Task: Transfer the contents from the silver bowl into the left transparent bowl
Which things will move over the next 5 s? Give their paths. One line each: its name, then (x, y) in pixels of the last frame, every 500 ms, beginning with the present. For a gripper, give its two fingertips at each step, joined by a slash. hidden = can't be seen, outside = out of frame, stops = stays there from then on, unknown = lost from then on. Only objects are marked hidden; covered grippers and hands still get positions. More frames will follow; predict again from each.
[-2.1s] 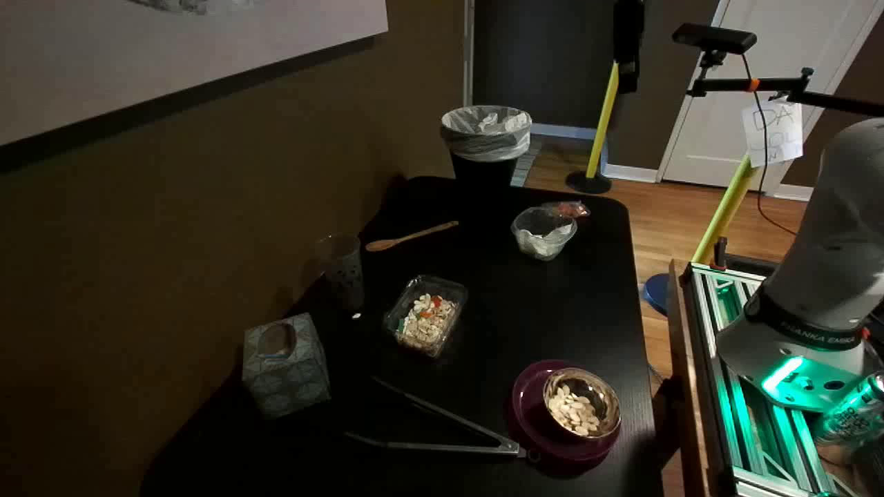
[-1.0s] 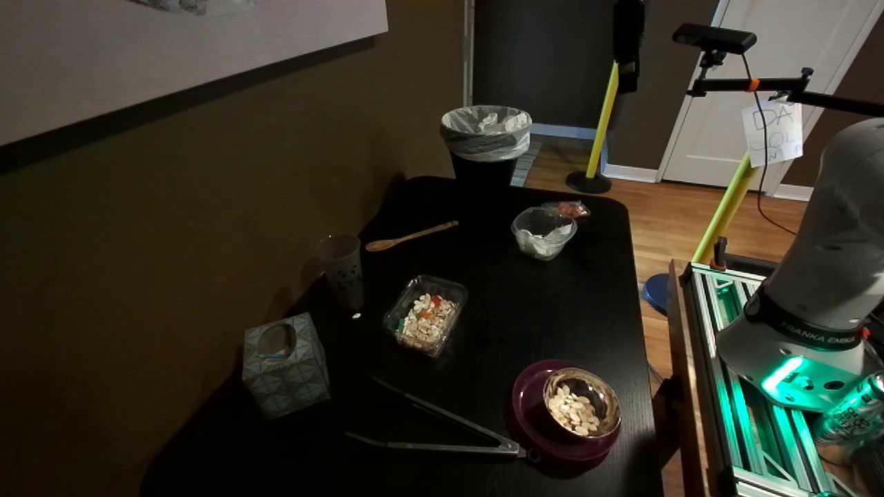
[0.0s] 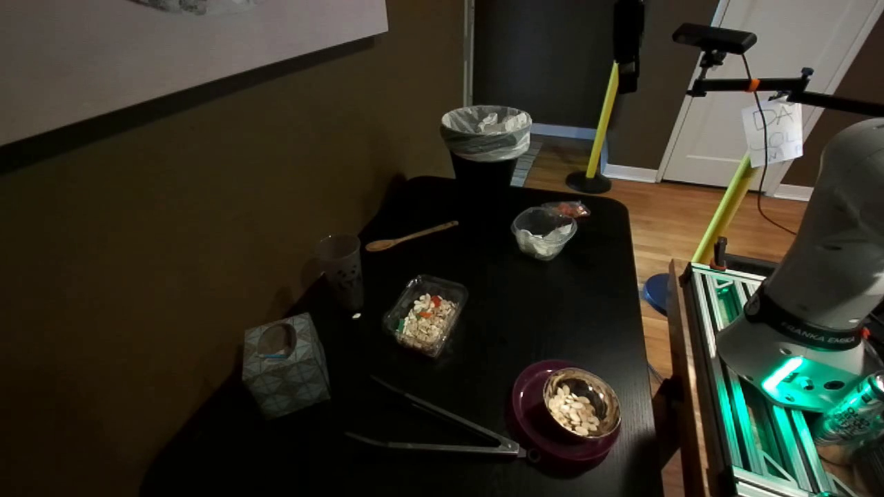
gripper: (631, 78)/(628, 92) (631, 78)/(628, 92) (628, 81)/(624, 95) (589, 143)/(581, 162) (589, 149)/(581, 169) (595, 205)/(593, 228) (597, 256)/(607, 288) (565, 268)/(574, 299) (571, 315)/(587, 346) (571, 329)/(590, 358) (555, 338)/(573, 367)

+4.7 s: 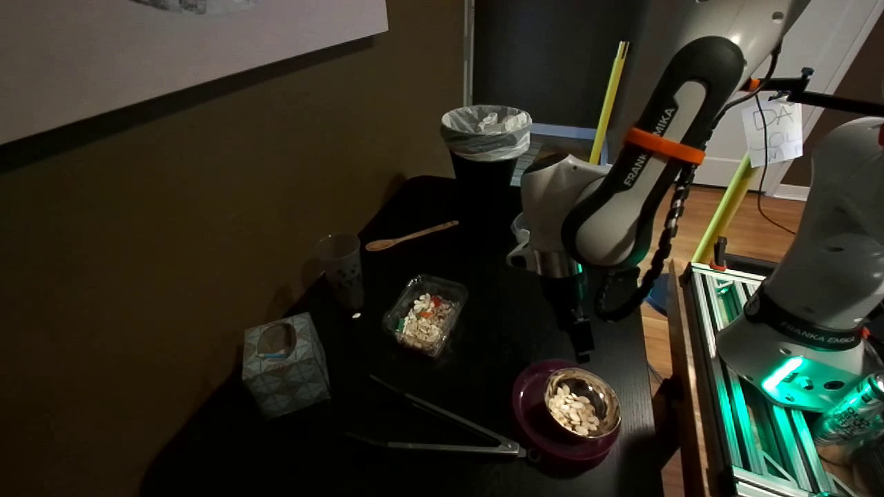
silver bowl: (581, 405) (581, 405) (577, 406) (575, 410) (582, 418) (586, 424) (582, 423) (577, 423) (563, 414) (534, 383) (509, 347)
purple plate: (565, 413) (565, 413) (567, 423) (569, 431) (570, 432) (571, 434) (571, 435) (572, 436) (572, 436) (569, 433) (565, 429)
pile of pale seeds: (573, 410) (573, 410) (569, 412) (568, 416) (573, 425) (577, 432) (573, 430) (570, 429) (556, 419) (526, 389) (502, 354)
gripper: (565, 330)/(583, 360) (554, 346)/(572, 374) (556, 365)/(573, 389) (557, 377)/(567, 391) (546, 366)/(567, 394) (546, 379)/(574, 412) (538, 378)/(565, 414) (544, 391)/(557, 409) (544, 391)/(545, 393) (525, 364)/(525, 365) (510, 332)/(510, 333)

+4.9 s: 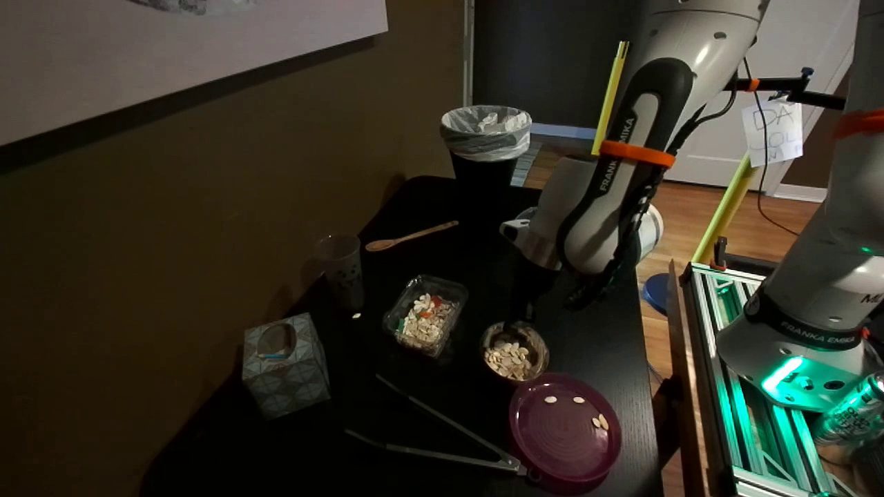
silver bowl: (514, 353) (478, 309) (447, 266) (436, 236) (410, 214) (411, 213) (412, 213) (412, 222) (406, 224) (399, 228) (401, 237)
pile of pale seeds: (507, 360) (471, 317) (439, 275) (431, 248) (405, 226) (405, 226) (406, 226) (408, 236) (403, 237) (397, 241) (401, 251)
gripper: (509, 332)/(510, 333) (479, 309)/(478, 310) (452, 249)/(452, 250) (445, 219)/(444, 220) (415, 190)/(415, 191) (417, 189)/(416, 190) (417, 189)/(416, 190) (416, 191)/(415, 193) (415, 203)/(414, 204) (398, 198)/(398, 200) (407, 212)/(406, 214)

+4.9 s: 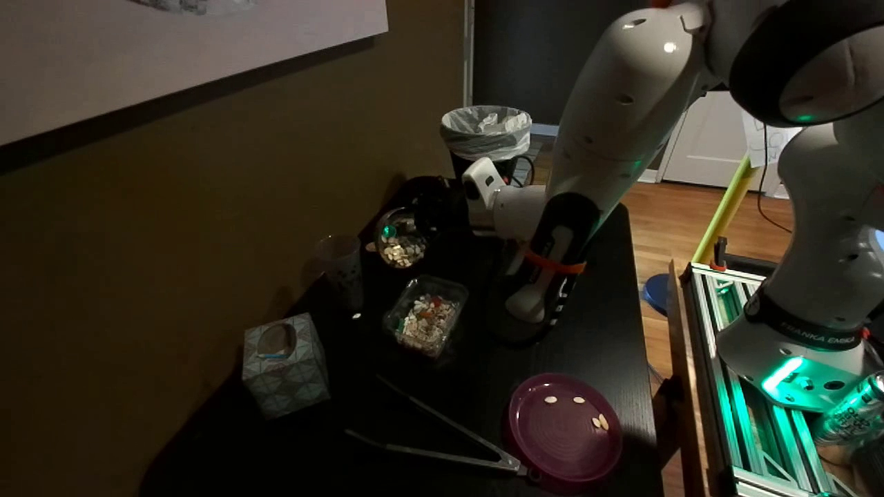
silver bowl: (402, 237) (399, 236) (395, 235) (389, 220) (396, 214) (399, 220) (398, 219) (394, 197) (399, 180) (411, 179) (421, 205)
pile of pale seeds: (402, 251) (398, 250) (394, 248) (387, 234) (394, 229) (398, 235) (400, 233) (396, 212) (404, 194) (418, 194) (429, 221)
gripper: (403, 210)/(403, 212) (395, 210)/(395, 211) (393, 205)/(393, 206) (386, 188)/(385, 189) (390, 186)/(390, 188) (395, 195)/(395, 196) (395, 197)/(395, 198) (388, 162)/(388, 164) (400, 153)/(400, 155) (413, 145)/(413, 146) (431, 179)/(431, 180)

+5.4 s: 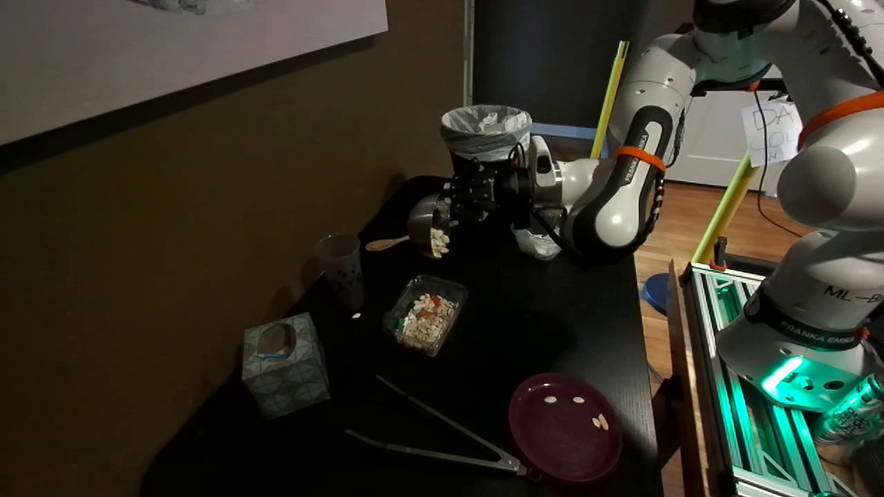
silver bowl: (430, 225) (409, 223) (404, 210) (407, 210) (411, 222) (410, 225) (410, 179) (410, 146) (414, 116) (417, 109) (417, 126)
pile of pale seeds: (438, 242) (417, 240) (409, 229) (412, 231) (416, 244) (416, 246) (410, 200) (407, 168) (407, 138) (409, 133) (412, 148)
gripper: (431, 196)/(431, 198) (412, 195)/(412, 196) (411, 186)/(411, 188) (424, 154)/(423, 155) (423, 186)/(422, 188) (421, 194)/(421, 195) (425, 136)/(424, 138) (427, 113)/(426, 115) (434, 82)/(433, 84) (438, 75)/(437, 77) (437, 92)/(436, 94)

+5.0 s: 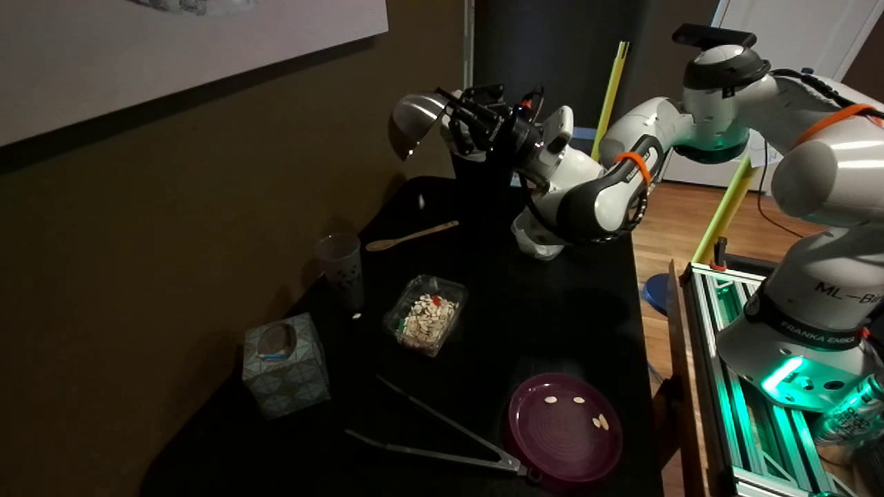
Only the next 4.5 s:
silver bowl: (417, 126) (413, 145) (421, 188) (445, 223) (443, 236) (435, 215) (433, 194) (457, 211) (491, 239) (510, 255)
pile of pale seeds: (412, 148) (427, 304) (428, 315) stops
gripper: (437, 92)/(436, 94) (430, 109)/(429, 111) (426, 157)/(426, 159) (441, 198)/(441, 200) (440, 219)/(440, 220) (431, 200)/(431, 201) (436, 184)/(435, 184) (460, 204)/(459, 204) (495, 229)/(494, 230) (508, 250)/(508, 251)

